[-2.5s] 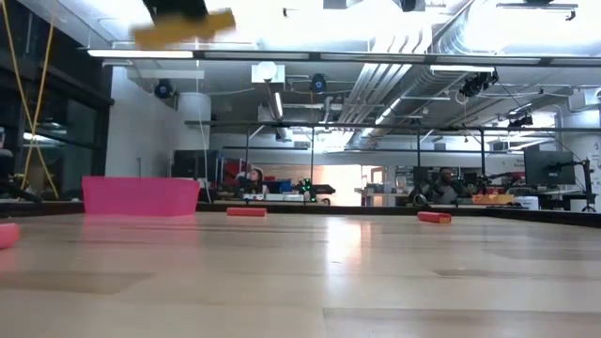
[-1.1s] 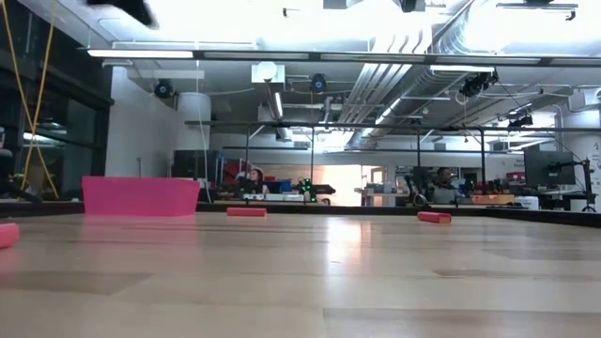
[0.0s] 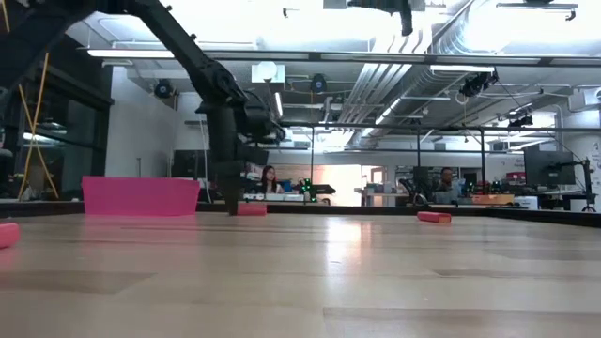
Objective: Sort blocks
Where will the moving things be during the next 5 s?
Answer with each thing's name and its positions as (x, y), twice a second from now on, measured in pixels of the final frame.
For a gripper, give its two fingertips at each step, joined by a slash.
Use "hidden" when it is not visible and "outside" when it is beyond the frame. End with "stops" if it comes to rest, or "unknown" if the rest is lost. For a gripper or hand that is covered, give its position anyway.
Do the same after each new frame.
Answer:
red block: (247, 209) (207, 160) (167, 110) (43, 15) hidden hidden hidden hidden hidden hidden hidden
red block: (434, 217) (434, 217) (434, 217) (434, 217) (434, 217) (434, 217) (434, 217) (434, 217) (429, 204) (406, 141) (382, 77)
robot's left gripper: (233, 208)/(233, 211) (241, 212)/(240, 213) (225, 149)/(226, 147) (30, 26)/(27, 17) outside outside (155, 69)/(127, 39) (286, 47)/(290, 27) (281, 6)/outside outside outside
robot's right gripper: outside/(346, 1) outside/(336, 7) outside outside outside outside outside (433, 121)/(450, 124) (431, 195)/(446, 196) (433, 229)/(448, 228) (421, 203)/(422, 203)

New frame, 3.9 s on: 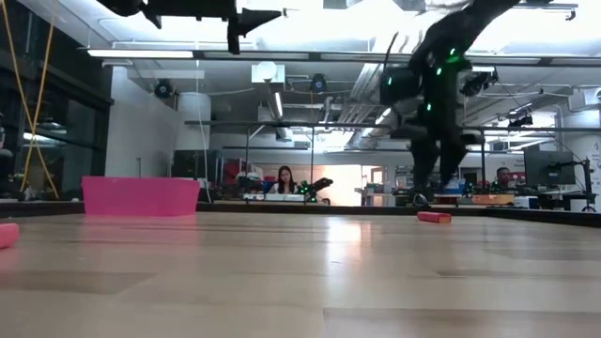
red block: (434, 217) (410, 153) (387, 90) (363, 26) (339, 2) (316, 0) (312, 3) (309, 6) (182, 94) hidden hidden
robot's left gripper: (281, 10)/outside outside outside outside outside outside outside (302, 5)/(301, 5) (185, 83)/(184, 81) outside outside
robot's right gripper: (427, 185)/(442, 186) (432, 224)/(449, 223) (433, 223)/(434, 223) (362, 38)/(362, 38) (334, 4)/(334, 4) (316, 5)/(316, 5) (315, 9)/(315, 9) (315, 7)/(315, 10) (316, 26)/(318, 40) (311, 66)/(315, 76) (311, 65)/(314, 75)

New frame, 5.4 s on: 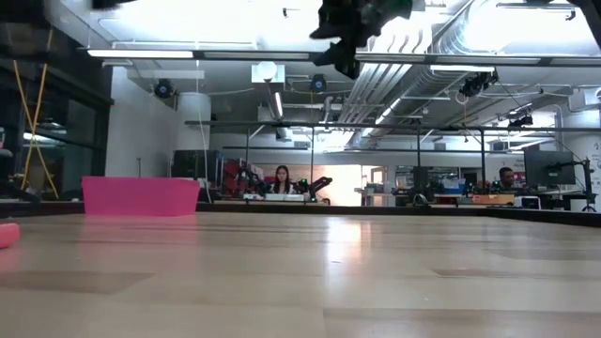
pink block: hidden hidden hidden hidden hidden hidden (90, 77) (168, 146) hidden hidden hidden
robot's left gripper: outside outside outside outside outside outside (150, 66)/(150, 65) (163, 165)/(164, 165) (176, 142)/(181, 143) (78, 104)/(40, 76) (11, 65)/outside
robot's right gripper: (313, 47)/(315, 61) (319, 34)/(319, 50) (285, 1)/(291, 21) outside/(295, 13) outside/(300, 18) outside/(301, 18) (286, 5)/(294, 23) outside outside outside/(292, 1) outside/(295, 5)

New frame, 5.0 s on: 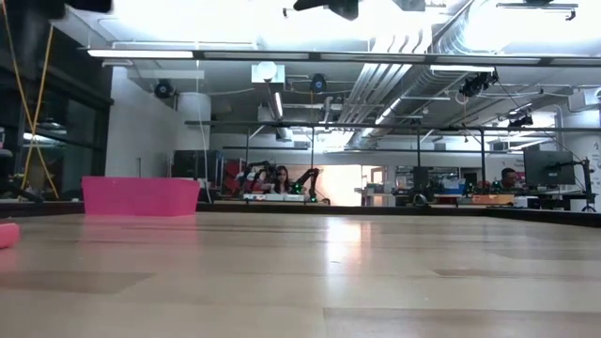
pink block: (4, 236) (4, 236) (59, 201) (114, 166) (158, 138) hidden hidden hidden hidden hidden hidden
robot's left gripper: (11, 65)/outside (29, 197)/outside outside (177, 126)/(171, 127) (164, 136)/(165, 138) (168, 125)/(175, 126) (63, 48)/(39, 1) outside outside outside outside

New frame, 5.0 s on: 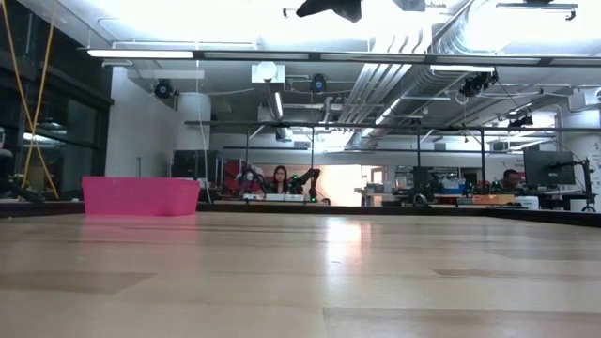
robot's left gripper: outside outside outside outside (156, 54)/(159, 50) (191, 113)/(194, 112) (178, 129)/(190, 123) (231, 78)/(236, 58) outside outside (151, 5)/(151, 5)
robot's right gripper: outside/(297, 12) outside/(297, 12) outside/(297, 12) outside/(297, 12) outside outside outside outside outside/(406, 12) outside outside

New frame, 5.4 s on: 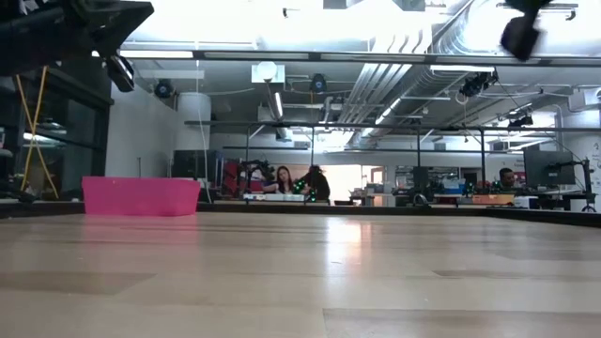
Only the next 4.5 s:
robot's left gripper: (153, 8)/(153, 8) (153, 8)/(153, 8) (153, 8)/(152, 8) (154, 12)/(154, 12) (149, 31)/(149, 31) (141, 71)/(141, 71) (132, 67)/(132, 67) stops
robot's right gripper: outside (458, 14)/(458, 14) (460, 43)/(460, 43) (464, 152)/(464, 152) (470, 110)/(470, 110) (468, 77)/(468, 77) (469, 86)/(468, 86) stops

